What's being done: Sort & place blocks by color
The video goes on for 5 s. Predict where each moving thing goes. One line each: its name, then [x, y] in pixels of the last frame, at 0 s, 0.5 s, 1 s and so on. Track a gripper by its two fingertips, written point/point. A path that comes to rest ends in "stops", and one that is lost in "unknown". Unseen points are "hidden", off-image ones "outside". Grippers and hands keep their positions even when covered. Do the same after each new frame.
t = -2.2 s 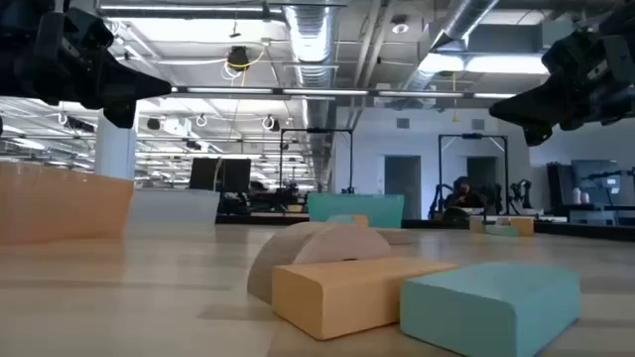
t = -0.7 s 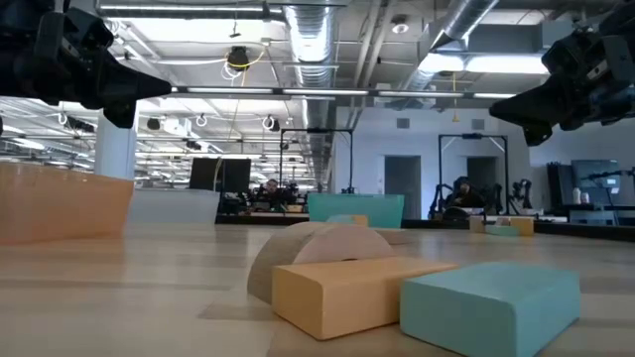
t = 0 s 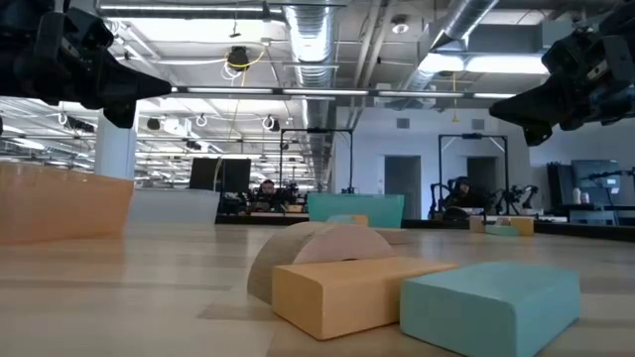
small orange block: [522, 226] [522, 226] [522, 226] [522, 226] [522, 226] [522, 226] [522, 226] [522, 226] [515, 216] [482, 165] [363, 156]
robot's left gripper: [169, 90]/[169, 90] [169, 90]/[169, 90] [171, 75]/[171, 75] [189, 53]/[189, 53] [219, 100]/[223, 96] [228, 104]/[235, 97] [229, 103]/[235, 96] [228, 104]/[235, 98] [225, 111]/[231, 105] [225, 106]/[233, 102] [226, 101]/[236, 97]
robot's right gripper: [493, 115]/[490, 119] [493, 114]/[490, 119] [485, 72]/[483, 75] [460, 76]/[461, 79] [471, 141]/[479, 144] [514, 185]/[527, 183] [530, 213]/[538, 209] [527, 223]/[532, 220] [528, 226]/[530, 224] [470, 165]/[473, 165] [354, 159]/[359, 161]

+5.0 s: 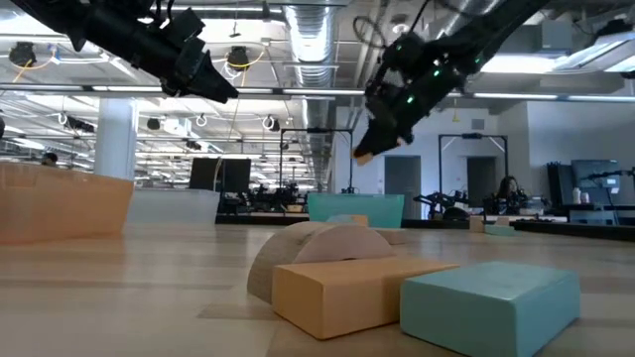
long natural wood plank: [371, 236] [371, 236] [371, 236] [371, 236] [371, 236] [371, 236] [371, 236] [366, 236] [350, 204] [332, 150] [322, 137]
robot's left gripper: [226, 101]/[236, 97] [226, 105]/[234, 101] [224, 109]/[231, 106] [229, 108]/[234, 101] [259, 127]/[255, 120] [303, 152]/[301, 152] [290, 153]/[289, 152] [273, 140]/[273, 137] [257, 107]/[256, 94] [274, 141]/[283, 107] [293, 153]/[301, 114]
robot's right gripper: [354, 159]/[359, 161] [349, 183]/[358, 185] [352, 184]/[365, 187] [367, 131]/[377, 140] [398, 123]/[396, 143] [386, 158]/[392, 166] [376, 226]/[392, 222] [381, 255]/[396, 250] [386, 226]/[392, 225] [354, 149]/[357, 145] [346, 147]/[348, 143]

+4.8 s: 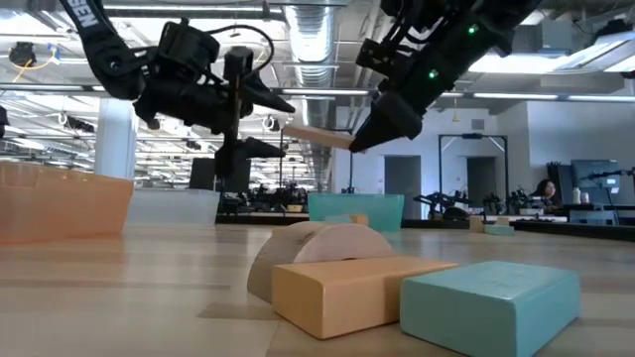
long natural wood plank: [324, 138] [317, 136] [316, 133] [269, 141] [222, 148] [183, 157] [176, 169] hidden hidden hidden hidden
robot's left gripper: [286, 153]/[294, 114] [303, 137]/[308, 105] [304, 130]/[305, 122] [301, 123]/[301, 120] [226, 124]/[227, 123] [181, 148]/[183, 148] [174, 165]/[177, 163] [171, 153]/[185, 147] [213, 106]/[218, 95] [258, 74]/[247, 55] [318, 162]/[320, 156]
robot's right gripper: [351, 149]/[353, 144] [344, 148]/[346, 144] [343, 146]/[344, 141] [347, 135]/[349, 123] [383, 98]/[383, 99] [384, 117]/[386, 116] [384, 117]/[386, 117] [384, 118]/[387, 117] [409, 124]/[406, 132] [449, 94]/[427, 114] [450, 91]/[429, 111]

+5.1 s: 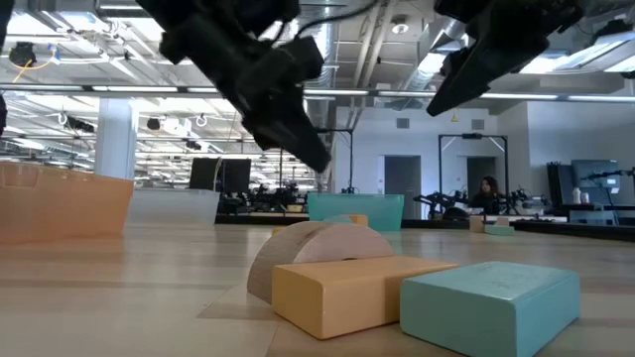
flat teal block: [328, 227] [328, 227] [328, 227] hidden hidden [165, 103] [112, 130] [51, 162] hidden hidden hidden
flat orange block: [292, 235] [292, 235] [292, 235] [284, 235] [277, 235] stops
robot's left gripper: [323, 168]/[327, 162] [336, 195]/[356, 187] [328, 216]/[351, 211] [326, 238]/[349, 237] [336, 215]/[344, 215] [215, 112]/[219, 107] [66, 146]/[72, 146] [51, 164]/[59, 166] [86, 136]/[97, 132] [277, 68]/[277, 51] [313, 89]/[307, 74]
robot's right gripper: [448, 94]/[428, 113] [464, 118]/[442, 131] [470, 122]/[446, 133] [469, 121]/[446, 133] [468, 121]/[445, 133] [468, 121]/[444, 132] [457, 115]/[434, 125] [450, 118]/[430, 128] [449, 119]/[430, 129] [511, 146]/[502, 161] outside

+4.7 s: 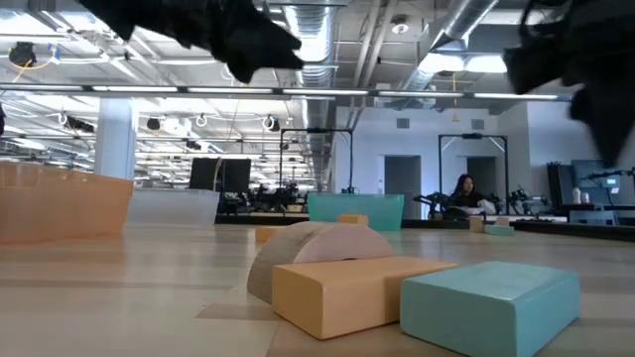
orange arch block: hidden hidden hidden hidden hidden [391, 111] [371, 173] [370, 192] hidden hidden hidden
robot's left gripper: [302, 68]/[299, 52] [318, 87]/[309, 71] [317, 86]/[308, 67] [317, 87]/[308, 68] [306, 108]/[302, 92] [272, 110]/[277, 101] [269, 117]/[275, 108] [266, 123]/[271, 115] [264, 125]/[270, 117] [257, 135]/[262, 127] [255, 169]/[262, 156]
robot's right gripper: [628, 141]/[623, 164] outside outside outside [564, 154]/[573, 162] [380, 97]/[386, 102] [360, 167]/[366, 169] [363, 185]/[372, 188] [364, 171]/[376, 177] [380, 139]/[388, 148] [415, 144]/[416, 157]

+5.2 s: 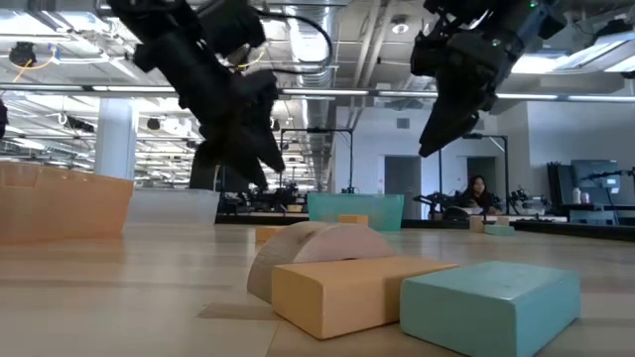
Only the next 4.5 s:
flat orange block: [277, 235] [277, 235] [267, 233] [263, 233] [303, 170] [330, 159] [348, 184] hidden hidden hidden
robot's left gripper: [266, 187]/[281, 174] [280, 215]/[300, 211] [274, 239]/[295, 243] [276, 237]/[282, 239] [309, 158]/[314, 157] [337, 134]/[342, 131] [357, 180]/[364, 178] [349, 180]/[366, 175] [301, 135]/[311, 132] [272, 106]/[281, 95]
robot's right gripper: [421, 142]/[421, 154] [423, 137]/[422, 147] [420, 135]/[420, 146] [420, 135]/[419, 146] [418, 136]/[418, 145] [415, 135]/[415, 144] [418, 139]/[418, 146] [424, 143]/[423, 150] [454, 164]/[452, 167] [465, 178]/[471, 178]

